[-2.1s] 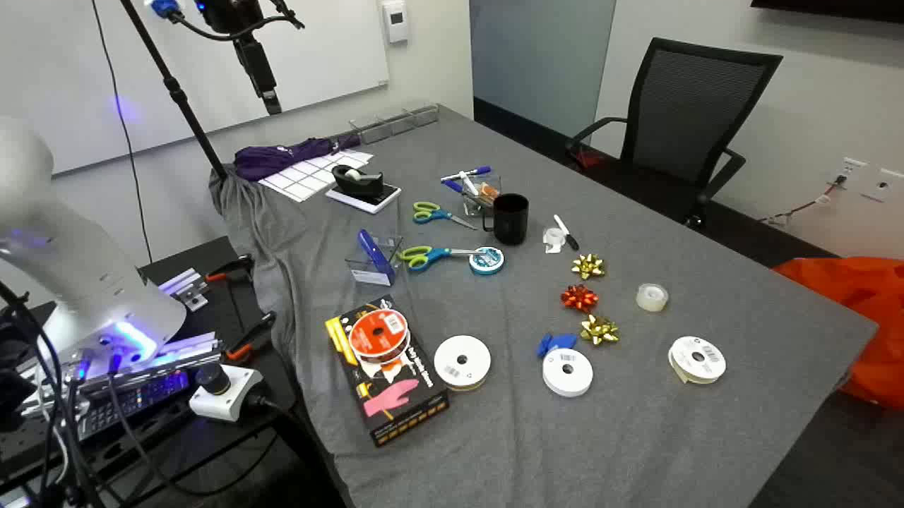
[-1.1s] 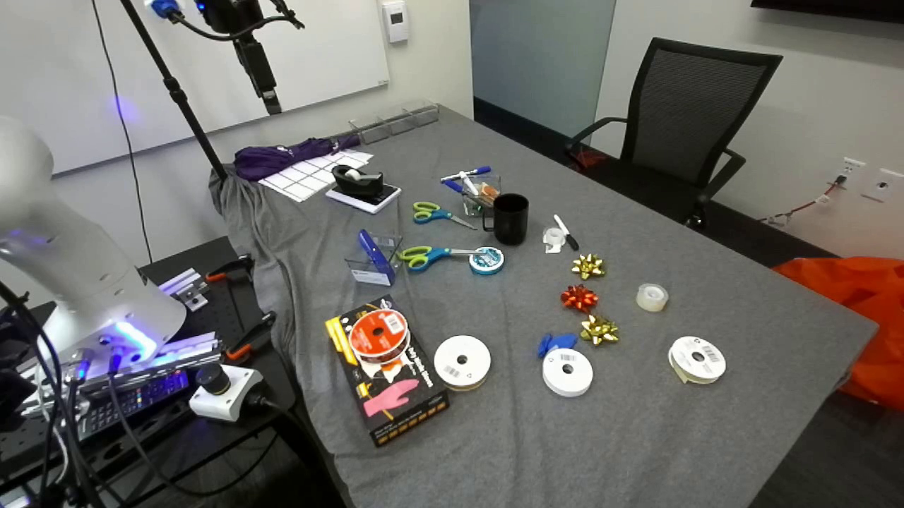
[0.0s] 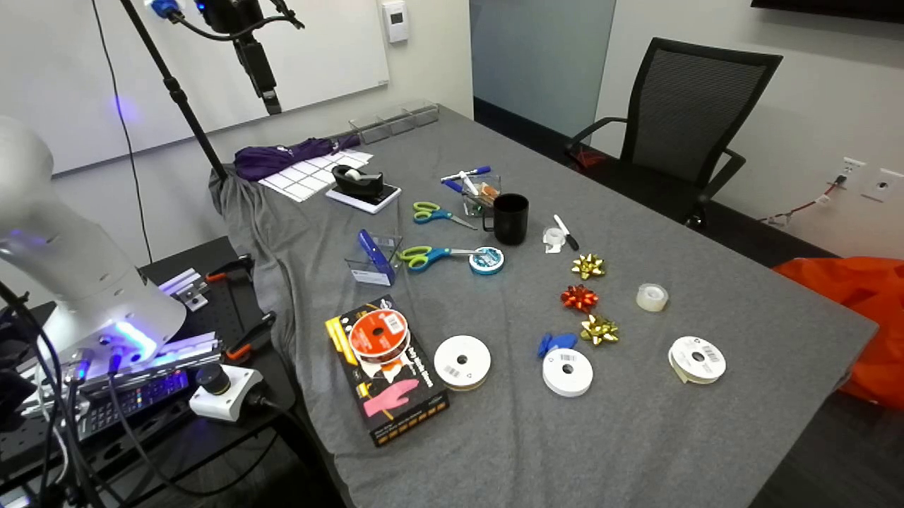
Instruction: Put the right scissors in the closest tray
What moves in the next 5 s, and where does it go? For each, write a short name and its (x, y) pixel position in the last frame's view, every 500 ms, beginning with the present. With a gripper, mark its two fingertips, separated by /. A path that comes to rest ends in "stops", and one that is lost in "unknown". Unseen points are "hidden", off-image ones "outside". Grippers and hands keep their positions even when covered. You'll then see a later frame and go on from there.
gripper: (277, 110)/(265, 95) (277, 110)/(266, 95) (296, 115)/(294, 95) (334, 137)/(340, 113) (374, 163)/(381, 139) (414, 179)/(418, 157) (430, 185)/(432, 163) (427, 208)/(430, 186) (433, 241)/(436, 217) (432, 255)/(436, 231) (435, 260)/(440, 235)

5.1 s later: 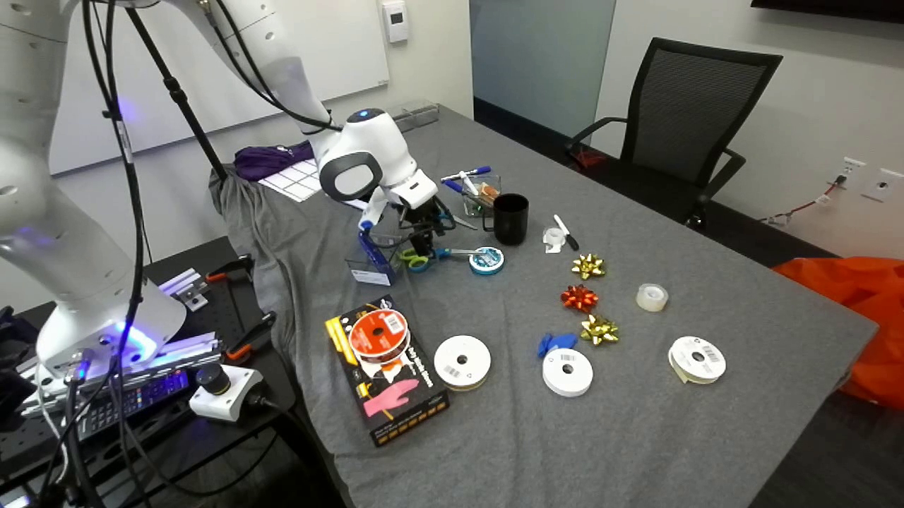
green and teal scissors: (438, 257) (438, 257) (438, 257) (436, 254) (427, 241) (410, 224) (397, 220) (372, 218) (336, 214) (335, 222) (341, 231)
gripper: (436, 260)/(441, 235) (449, 265)/(452, 248) (456, 259)/(457, 254) (454, 257)/(455, 252) (447, 242)/(448, 237) (433, 232)/(434, 228) (426, 226)/(429, 221) (388, 231)/(390, 226) (354, 230)/(357, 225) (350, 242)/(355, 238) (357, 247)/(361, 242)

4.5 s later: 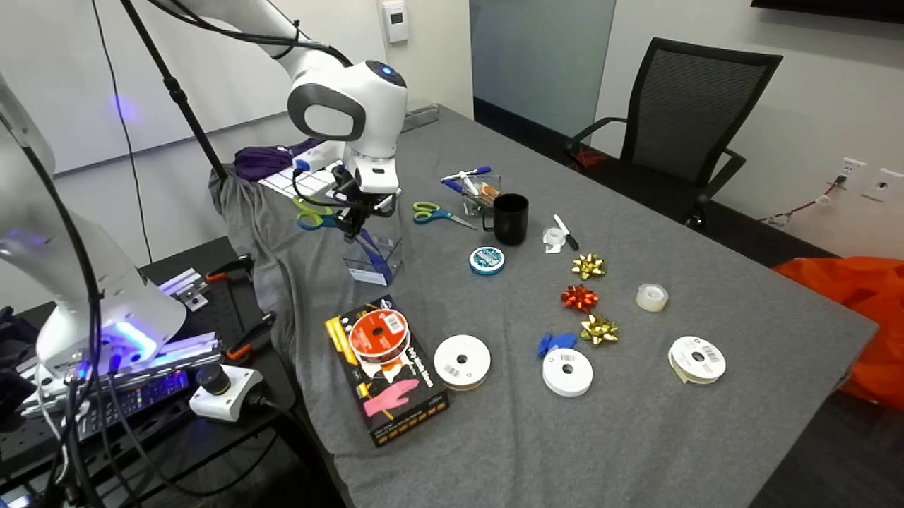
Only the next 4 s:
green and teal scissors: (335, 222) (340, 231) (346, 240) (351, 247) (356, 247) (356, 249) (350, 255) stops
blue stapler: (376, 254) (379, 253) (383, 253) (387, 252) stops
gripper: (350, 241)/(354, 237) (356, 246)/(361, 242) (367, 261)/(370, 256) (371, 263)/(374, 259) (375, 264)/(383, 251) (375, 261)/(381, 249) (374, 259)/(374, 258) (375, 246)/(376, 242) (379, 229)/(380, 225)

